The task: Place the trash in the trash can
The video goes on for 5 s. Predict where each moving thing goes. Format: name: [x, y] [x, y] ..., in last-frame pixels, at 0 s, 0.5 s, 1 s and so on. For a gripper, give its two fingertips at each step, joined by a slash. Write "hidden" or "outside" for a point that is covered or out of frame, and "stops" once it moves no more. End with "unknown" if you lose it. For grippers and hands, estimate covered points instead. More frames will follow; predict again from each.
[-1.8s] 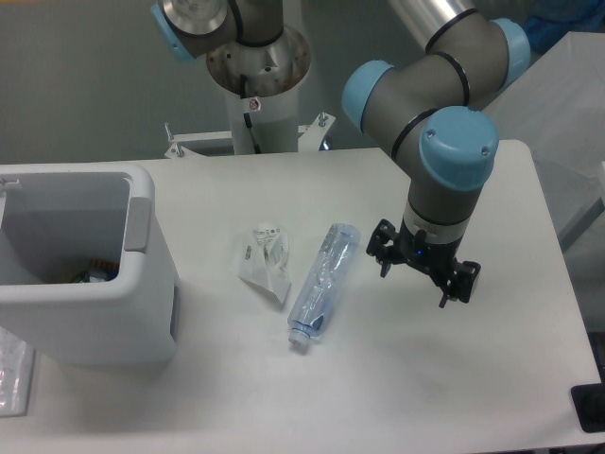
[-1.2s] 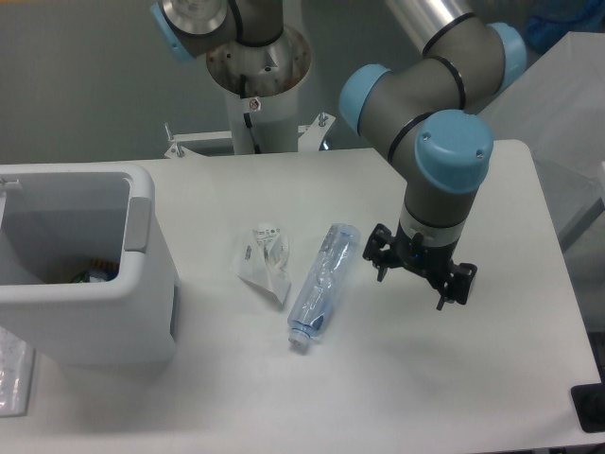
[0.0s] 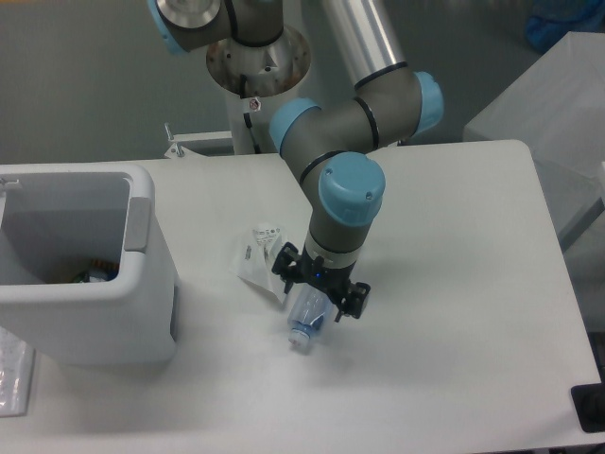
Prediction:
crumpled white wrapper: [264, 262] [264, 262] [264, 262] [265, 263] [275, 262] [283, 256] [288, 258] [287, 269] [246, 250] [181, 236] [121, 247]
gripper: [341, 317]/[294, 291] [297, 311]/[252, 282] [292, 288]/[249, 262] [285, 283]/[251, 264] [273, 278]/[261, 272] [267, 271]/[267, 271] [268, 263]/[268, 263] [276, 275]/[276, 275] [248, 252]/[248, 252] [146, 208]/[146, 208] [45, 200]/[45, 200]

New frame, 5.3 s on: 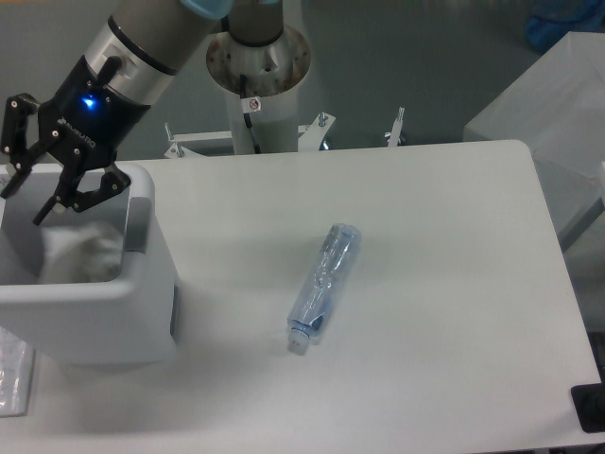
crumpled white wrapper: [81, 254] [89, 272] [89, 266] stops
gripper: [55, 228]/outside [126, 225]/[52, 175] [298, 265]/[220, 238] [376, 307]/[308, 291] [395, 333]/[337, 320] [360, 344]/[307, 328] [324, 343]/[276, 322] [315, 342]/[273, 326] [295, 331]/[293, 331] [316, 326]/[316, 326] [327, 314]/[327, 314]

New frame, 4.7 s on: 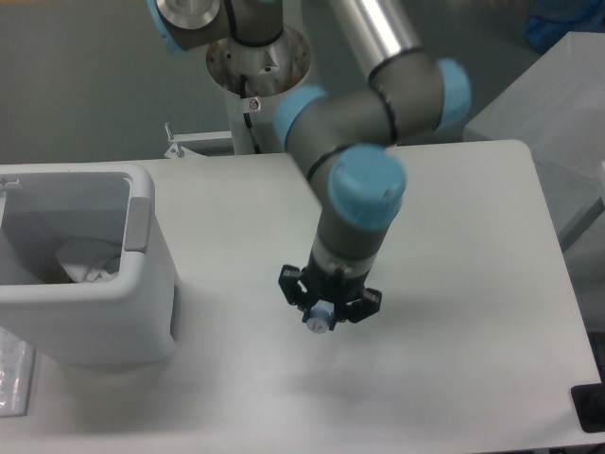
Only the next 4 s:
clear plastic bottle: [327, 284] [315, 281] [267, 269] [200, 238] [113, 200] [57, 207] [59, 238] [81, 244] [108, 236]
gripper: [319, 320]/[319, 320] [313, 294]/[313, 294] [274, 269]/[274, 269] [205, 229]/[205, 229] [112, 180]/[111, 180] [40, 195]/[38, 192] [28, 250]/[20, 241] [59, 261]/[4, 196] [196, 246]/[127, 189]

